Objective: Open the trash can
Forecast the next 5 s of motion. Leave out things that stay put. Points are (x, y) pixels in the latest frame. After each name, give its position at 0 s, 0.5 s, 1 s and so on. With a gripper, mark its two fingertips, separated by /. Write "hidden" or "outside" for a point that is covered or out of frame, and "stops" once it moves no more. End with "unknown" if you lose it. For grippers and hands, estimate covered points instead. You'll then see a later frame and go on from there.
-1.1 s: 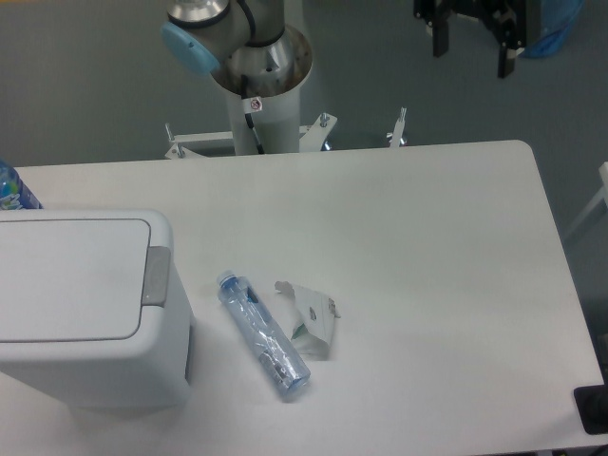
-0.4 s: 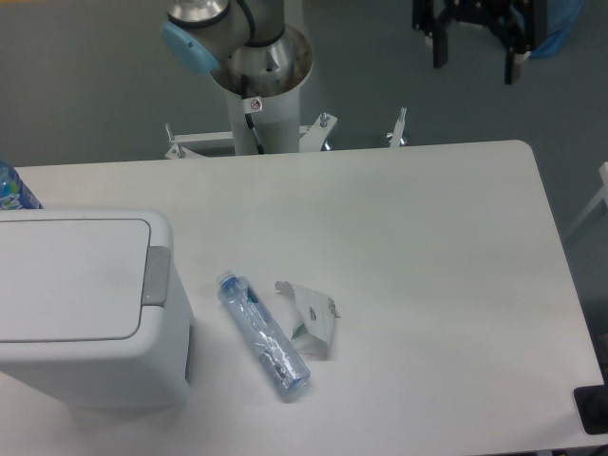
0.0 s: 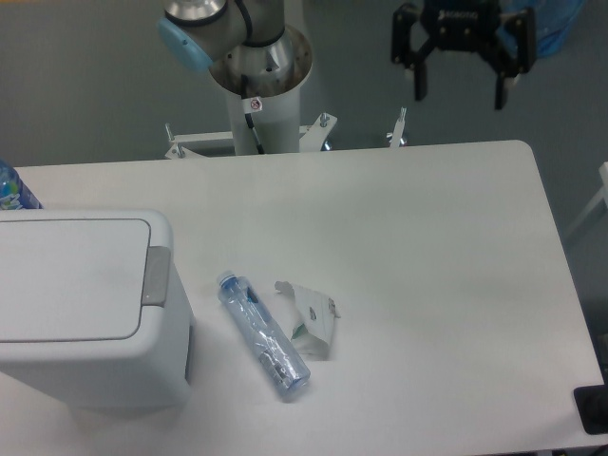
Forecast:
white trash can lid: (70, 279) (70, 279) (70, 279) (70, 279) (70, 279) (70, 279) (70, 279) (70, 279) (70, 279) (70, 279) (61, 270)
gripper: (503, 103)/(429, 96) (441, 165)/(366, 158) (378, 234)/(299, 237) (311, 263)/(233, 268) (265, 281)/(188, 283) (252, 283)/(176, 286) (248, 284)/(173, 287) (244, 285)/(169, 287) (238, 286)/(163, 287) stops

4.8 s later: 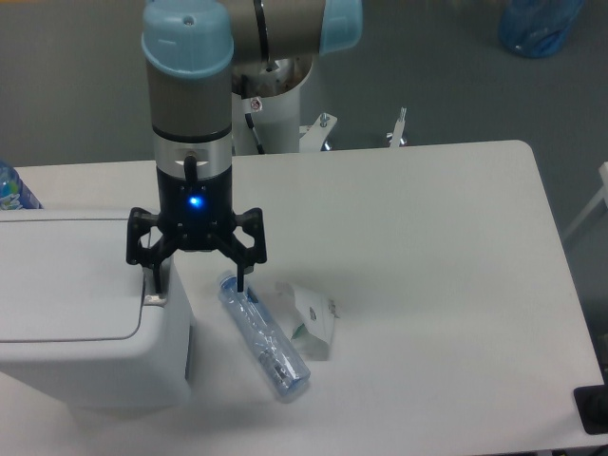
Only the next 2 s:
white trash can lid: (70, 279) (42, 253) (13, 226) (4, 256) (3, 266)
gripper: (238, 287)/(164, 288) (238, 287)/(163, 288) (239, 286)/(165, 288) (245, 285)/(171, 287) (340, 262)/(261, 273)

